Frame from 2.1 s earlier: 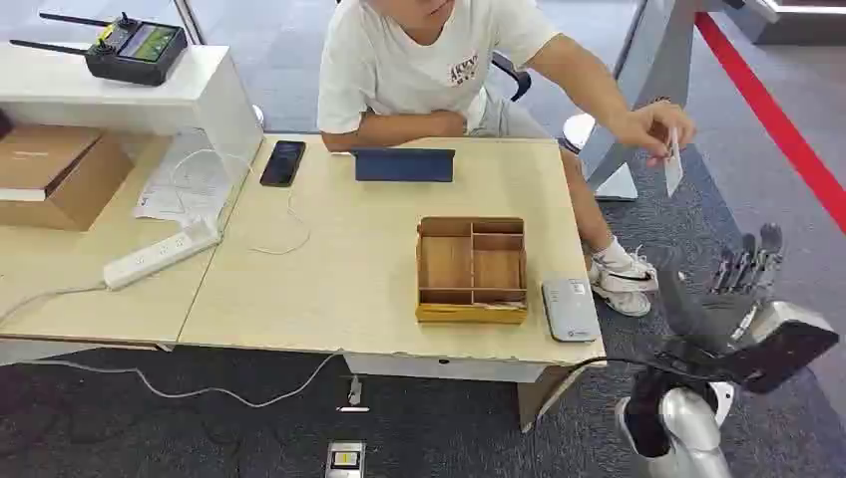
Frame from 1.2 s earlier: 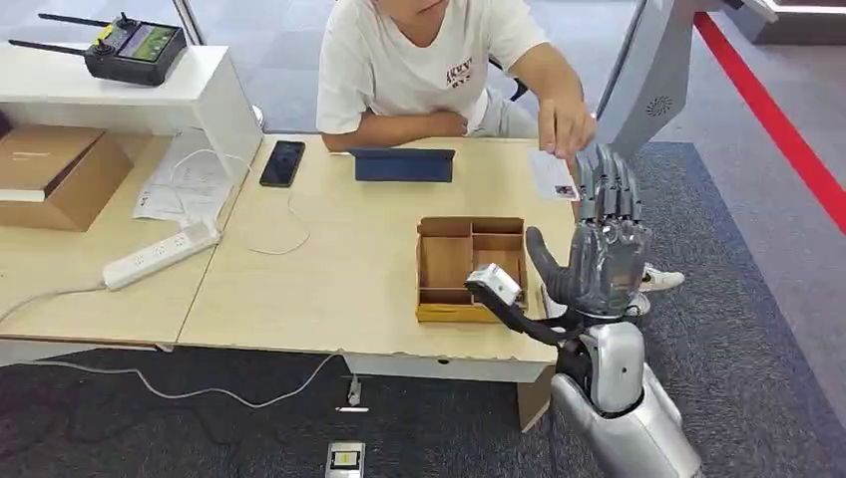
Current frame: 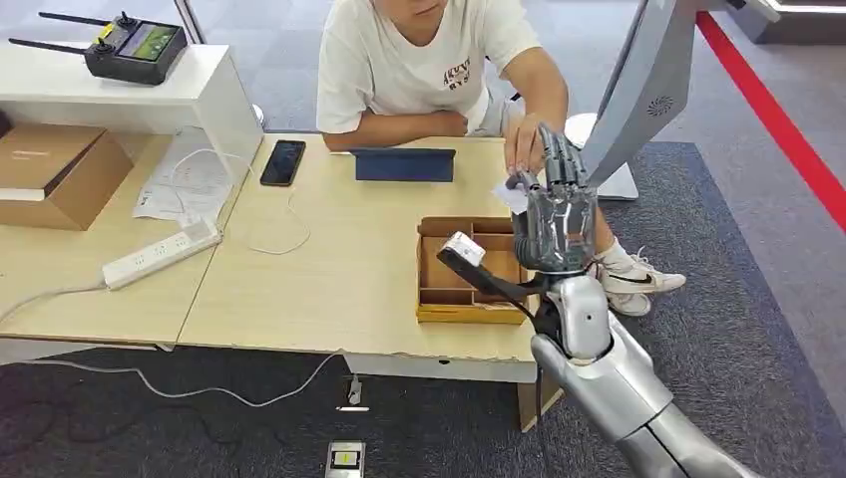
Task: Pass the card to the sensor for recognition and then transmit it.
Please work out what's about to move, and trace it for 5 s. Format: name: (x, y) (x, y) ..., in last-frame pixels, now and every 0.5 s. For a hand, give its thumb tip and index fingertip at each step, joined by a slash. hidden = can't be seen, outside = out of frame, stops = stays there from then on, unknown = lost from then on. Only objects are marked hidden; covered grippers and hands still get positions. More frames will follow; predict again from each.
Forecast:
white ID card: (518, 199) (524, 211) (549, 243) (571, 270) (576, 279) (581, 288) (586, 296) (586, 296) (590, 275) (576, 231) (529, 190)
robot hand: (518, 176)/(542, 127) (513, 186)/(537, 131) (537, 216)/(556, 165) (557, 243)/(572, 198) (562, 263)/(576, 223) (566, 284)/(580, 248) (570, 300)/(583, 268) (572, 299)/(586, 268) (579, 266)/(600, 231) (566, 208)/(590, 162) (514, 165)/(529, 115)
human hand on the right: (510, 172)/(520, 180) (531, 184)/(541, 193) (545, 193)/(557, 199) (555, 201)/(570, 205) (556, 203)/(570, 206) (557, 205)/(570, 207) (558, 206)/(570, 208) (558, 207)/(569, 210) (550, 184)/(562, 191) (528, 155)/(541, 169) (501, 172)/(513, 184)

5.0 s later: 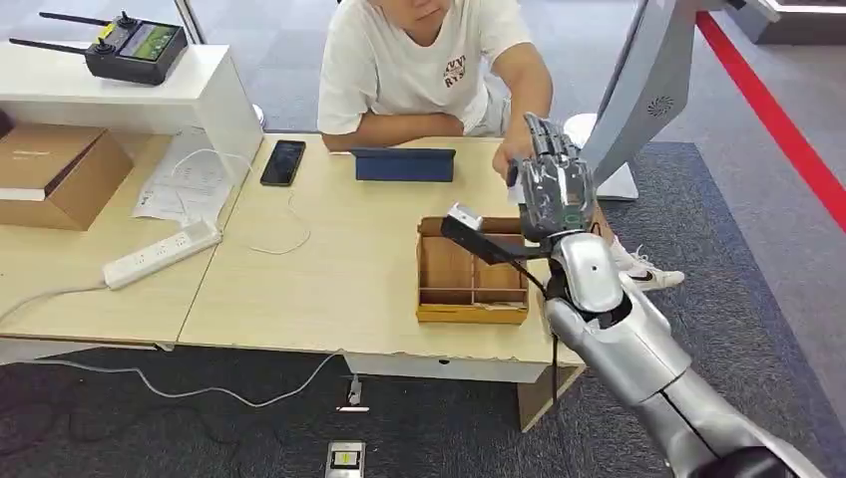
robot hand: (514, 165)/(529, 115) (487, 179)/(497, 120) (453, 218)/(472, 142) (435, 248)/(465, 176) (449, 282)/(469, 206) (464, 315)/(472, 236) (469, 330)/(472, 251) (469, 331)/(471, 255) (480, 327)/(482, 255) (492, 326)/(496, 256) (504, 321)/(512, 255)
human hand on the right: (501, 172)/(513, 184) (505, 162)/(518, 172) (533, 161)/(546, 164) (544, 169)/(555, 168) (552, 183)/(563, 181) (560, 197)/(572, 194) (563, 202)/(575, 199) stops

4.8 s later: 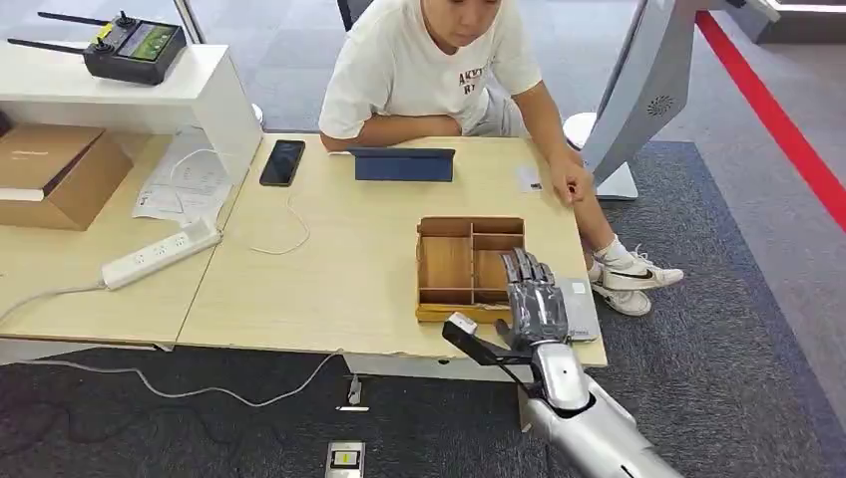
brown patterned card: (500, 305) (500, 305) (500, 305) (500, 305) (500, 305) (500, 305) (500, 305) (503, 301) (506, 298) (502, 270) (496, 236)
robot hand: (498, 321)/(505, 255) (512, 321)/(522, 255) (516, 325)/(527, 259) (511, 325)/(521, 259) (506, 326)/(516, 259) (497, 325)/(506, 256) (488, 321)/(498, 252) (493, 304)/(504, 251) (499, 287)/(509, 250) (500, 256)/(513, 214) (500, 221)/(516, 169)
human hand on the right: (563, 202)/(575, 201) (563, 202)/(575, 201) (564, 202)/(575, 201) (564, 202)/(575, 201) (563, 202)/(575, 201) (564, 203)/(575, 201) (564, 203)/(575, 201) (564, 203)/(575, 201) (564, 202)/(575, 201) (522, 202)/(544, 207) (469, 202)/(506, 214)

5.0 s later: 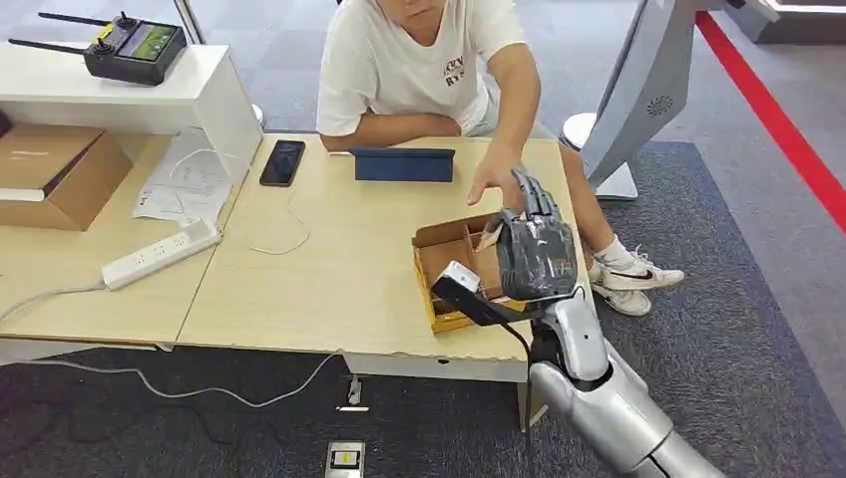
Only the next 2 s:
brown patterned card: (496, 236) hidden hidden hidden (481, 206)
robot hand: (500, 221)/(516, 169) (470, 173)/(482, 125) (493, 173)/(523, 131) (529, 185)/(582, 150) (566, 197)/(641, 169)
human hand on the right: (469, 202)/(506, 214) (465, 162)/(481, 177) (471, 172)/(483, 184) (479, 194)/(491, 204) (488, 215)/(500, 223)

